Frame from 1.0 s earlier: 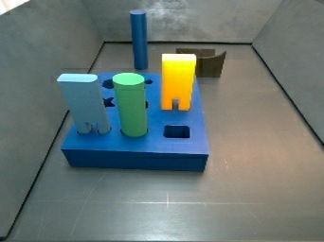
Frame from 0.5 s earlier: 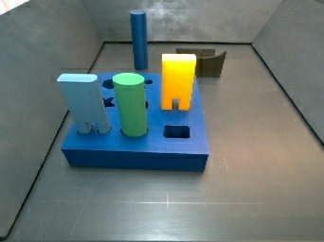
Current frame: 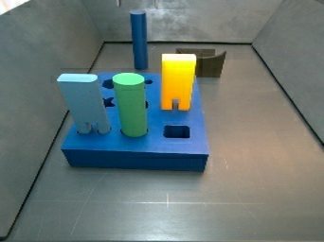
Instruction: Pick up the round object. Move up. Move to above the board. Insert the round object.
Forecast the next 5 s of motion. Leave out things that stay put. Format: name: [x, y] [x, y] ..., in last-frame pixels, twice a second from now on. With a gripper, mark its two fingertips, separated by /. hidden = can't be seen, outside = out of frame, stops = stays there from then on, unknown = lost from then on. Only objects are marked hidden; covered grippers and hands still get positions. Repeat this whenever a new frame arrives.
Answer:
dark blue cylinder: [139, 39] [139, 39] [141, 40] [141, 39] [140, 30] [139, 19] [139, 7] [138, 1] hidden [137, 3] [145, 7]
gripper: [156, 7]/[123, 6] [158, 29]/[128, 29] [150, 29]/[136, 28] [149, 29]/[135, 29] [147, 24]/[133, 24] [147, 2]/[132, 2] outside outside outside outside outside

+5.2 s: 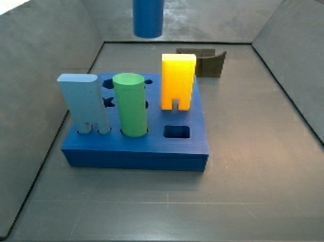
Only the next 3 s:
dark blue cylinder: [148, 9] [141, 12] [134, 15] [133, 38] [133, 59] [131, 68] [130, 76]
gripper: outside outside outside [148, 15]/[123, 15] [146, 46]/[123, 46] [143, 53]/[120, 53] [142, 69]/[120, 69]

